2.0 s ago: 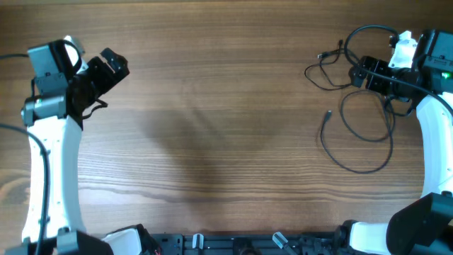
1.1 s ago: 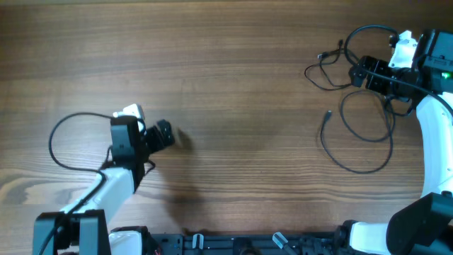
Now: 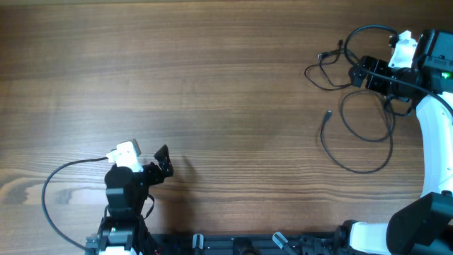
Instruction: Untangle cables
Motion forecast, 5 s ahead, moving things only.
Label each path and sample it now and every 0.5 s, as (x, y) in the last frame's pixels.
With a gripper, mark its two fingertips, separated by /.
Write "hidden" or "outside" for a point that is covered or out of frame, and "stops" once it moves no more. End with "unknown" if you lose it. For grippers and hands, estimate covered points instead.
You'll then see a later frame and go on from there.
robot's left gripper: (135, 155)/(165, 147) (118, 135)/(156, 135) stops
robot's right gripper: (350, 71)/(383, 81) (350, 71)/(382, 81) (350, 71)/(382, 81) (350, 71)/(382, 81) (350, 71)/(382, 81) (361, 63)/(403, 66) (359, 103)/(412, 92) (334, 149)/(376, 146) (326, 167)/(365, 163) (325, 143)/(363, 136) (330, 130)/(372, 119)

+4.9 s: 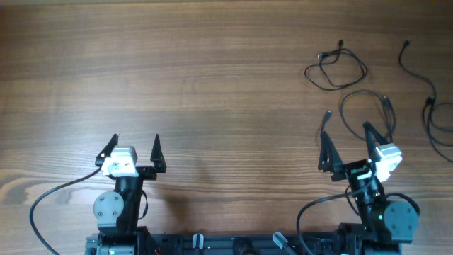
robot's right gripper: (325, 132)/(364, 123) (324, 131)/(364, 120) (317, 135)/(352, 127) (317, 135)/(352, 127) (315, 138)/(355, 124) (319, 135)/(360, 125) (324, 132)/(361, 128) stops

